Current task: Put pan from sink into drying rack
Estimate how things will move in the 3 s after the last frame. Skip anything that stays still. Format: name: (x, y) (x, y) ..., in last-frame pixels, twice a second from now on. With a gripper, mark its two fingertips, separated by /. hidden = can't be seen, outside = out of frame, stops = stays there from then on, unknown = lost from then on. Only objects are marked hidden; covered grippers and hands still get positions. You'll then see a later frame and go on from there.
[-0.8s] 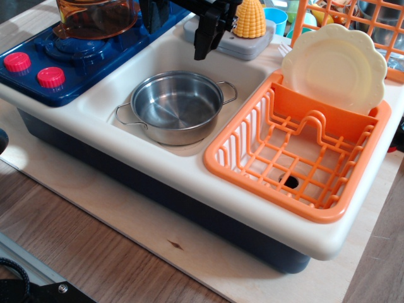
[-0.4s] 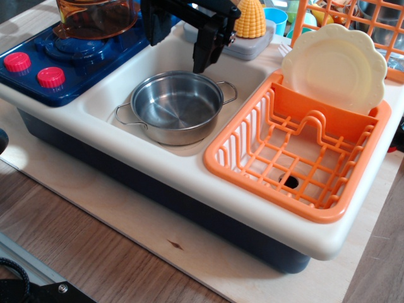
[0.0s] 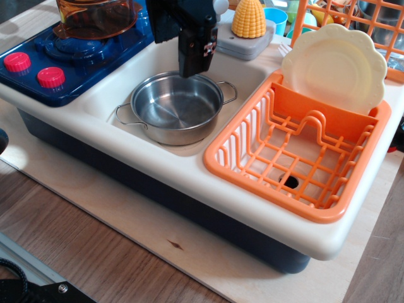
small steel pan with two handles: (177, 107) (177, 107) (177, 107) (177, 107) (178, 94) (181, 76) (183, 59)
black robot gripper: (163, 42)/(191, 75) (170, 66)/(185, 105) (175, 89)/(185, 130) (177, 107)/(185, 148) (187, 103)/(194, 136) (199, 94)/(205, 116) (211, 86)/(216, 96)

